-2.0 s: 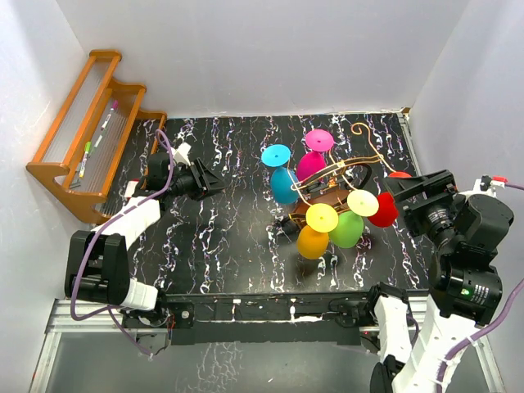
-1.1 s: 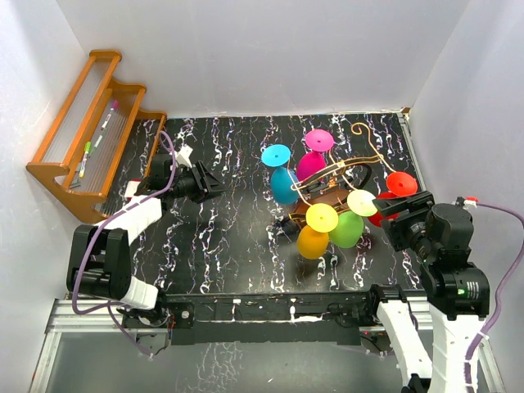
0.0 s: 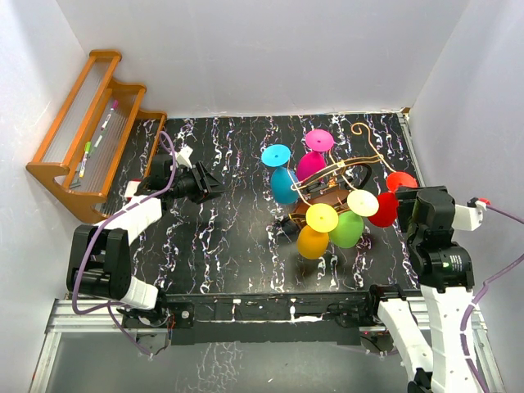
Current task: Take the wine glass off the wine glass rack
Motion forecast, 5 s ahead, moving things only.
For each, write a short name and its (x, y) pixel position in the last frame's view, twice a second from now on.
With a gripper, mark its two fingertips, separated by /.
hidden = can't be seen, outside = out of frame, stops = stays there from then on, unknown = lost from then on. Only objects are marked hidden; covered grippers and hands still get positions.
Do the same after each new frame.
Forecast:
red wine glass: (388, 201) (388, 201) (389, 202) (402, 210) (402, 210) (404, 214) (403, 208) (397, 201) (397, 215) (393, 201) (375, 135)
robot's right gripper: (401, 188)/(404, 205) (404, 191)/(406, 201) (403, 192)/(404, 198) (411, 192)/(411, 194) (413, 192)/(413, 194) (415, 201)/(415, 203) (419, 193)/(418, 194) (401, 180)/(401, 182) (404, 190)/(405, 192) (426, 207)/(427, 209) (388, 132)/(390, 133)

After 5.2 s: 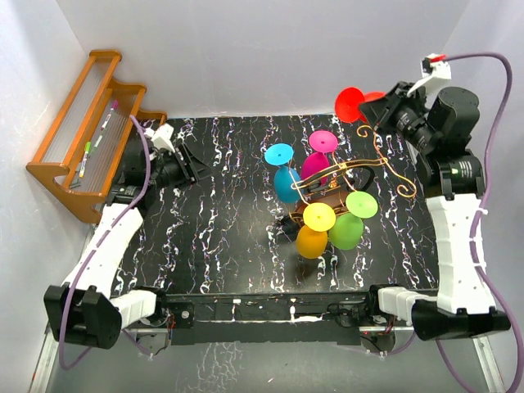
red wine glass: (366, 104) (319, 130) (271, 167) (242, 194) (235, 207) (220, 221) (215, 226) (209, 226) (194, 192) (183, 164) (177, 158)
robot's left gripper: (206, 174)/(214, 170) (175, 138)/(185, 131) (171, 140)/(180, 131) (184, 162)/(194, 154) (186, 186)/(198, 178) (188, 203)/(200, 196) (190, 222)/(202, 216) (190, 223)/(191, 223) (175, 174)/(176, 173) (170, 157)/(171, 157) (157, 158)/(164, 156)
robot's right gripper: (360, 105)/(362, 105) (271, 119)/(272, 118) (233, 207)/(234, 205) (252, 227)/(252, 226) (244, 244)/(244, 243) (235, 255)/(235, 254) (232, 259)/(231, 258) (232, 260)/(231, 258) (240, 264)/(236, 255) (241, 260)/(241, 247) (245, 258)/(247, 244)

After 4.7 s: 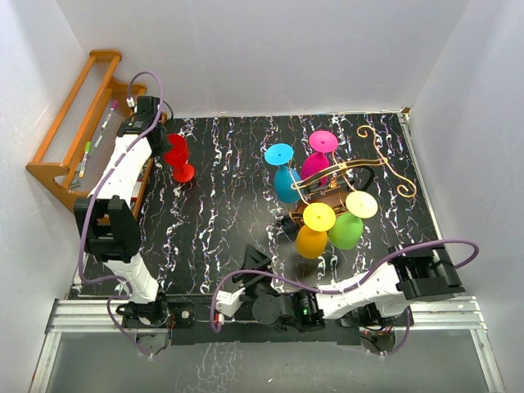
robot's left gripper: (160, 153)/(162, 153) (154, 159)/(164, 156) (141, 151)/(157, 143) (149, 165)/(164, 157) (171, 162)/(183, 155) (188, 161)/(199, 156) (203, 165)/(213, 161) stops
robot's right gripper: (245, 260)/(246, 246) (243, 258)/(247, 243) (220, 243)/(228, 225) (244, 87)/(267, 77) (351, 113)/(363, 120) (351, 124)/(359, 132) (341, 132)/(349, 139) (331, 138)/(339, 145) (328, 141)/(332, 144) (331, 134)/(332, 135) (326, 131)/(329, 133)

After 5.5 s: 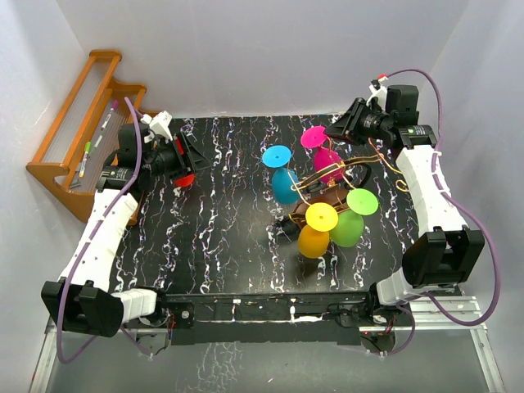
pink wine glass: (324, 157) (327, 154) (326, 153) (331, 150) (327, 154) (315, 153) (275, 127) (244, 172) (237, 207) (229, 220) (222, 223)
robot's left gripper: (201, 168)/(211, 163) (200, 168)/(211, 163) (200, 168)/(210, 163) (199, 169)/(210, 164) (199, 170)/(210, 166) (199, 170)/(210, 166) (192, 173)/(203, 168) (151, 171)/(166, 163) (188, 182)/(200, 174) (199, 199)/(210, 192) (203, 209)/(214, 203)
robot's right gripper: (325, 131)/(328, 133) (319, 133)/(322, 135) (320, 131)/(321, 132) (330, 125)/(331, 126) (327, 132)/(328, 132) (315, 136)/(316, 137) (278, 109)/(280, 109) (222, 200)/(222, 198) (244, 247)/(244, 245) (241, 253)/(241, 252) (235, 252)/(235, 252)

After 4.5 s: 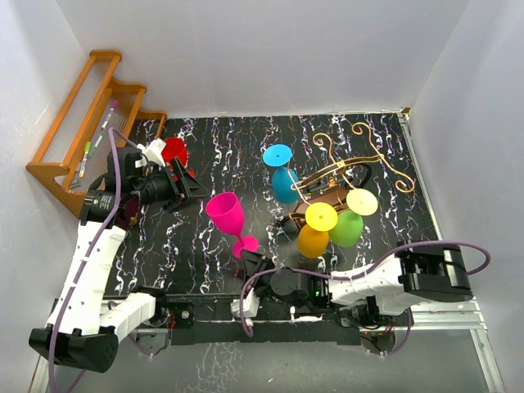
pink wine glass: (229, 220) (222, 223) (219, 219) (193, 205) (177, 192) (164, 180) (156, 174) stops
robot's left gripper: (199, 200)/(210, 192) (203, 209)/(214, 203) (202, 216)/(203, 216) (171, 201)/(173, 201) (146, 189)/(147, 188) (141, 172)/(142, 172) (132, 174)/(143, 169) (125, 163)/(139, 154) (152, 170)/(164, 162) (168, 169)/(179, 162) (171, 174)/(181, 167)
robot's right gripper: (241, 253)/(240, 252) (235, 252)/(235, 252) (236, 249)/(233, 246) (243, 255)/(237, 248) (249, 252)/(245, 243) (251, 247)/(249, 238) (253, 246)/(252, 237) (220, 227)/(223, 213) (280, 77)/(293, 74) (290, 140)/(297, 144) (294, 142)/(300, 146)

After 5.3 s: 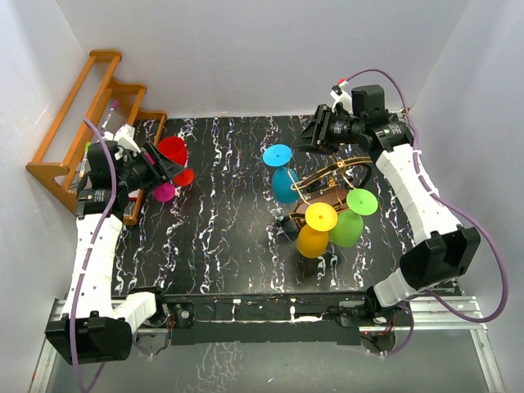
blue wine glass: (283, 176) (283, 176) (284, 175) (285, 174) (285, 171) (283, 156) (284, 163) (279, 163) (282, 163) stops
robot's right gripper: (293, 144)/(299, 148) (287, 148)/(293, 151) (282, 151)/(288, 154) (280, 153)/(282, 154) (280, 153)/(281, 154) (283, 150)/(284, 151) (288, 148)/(289, 149) (293, 145)/(294, 146) (285, 147)/(286, 148) (279, 143)/(281, 144) (277, 147)/(278, 148)

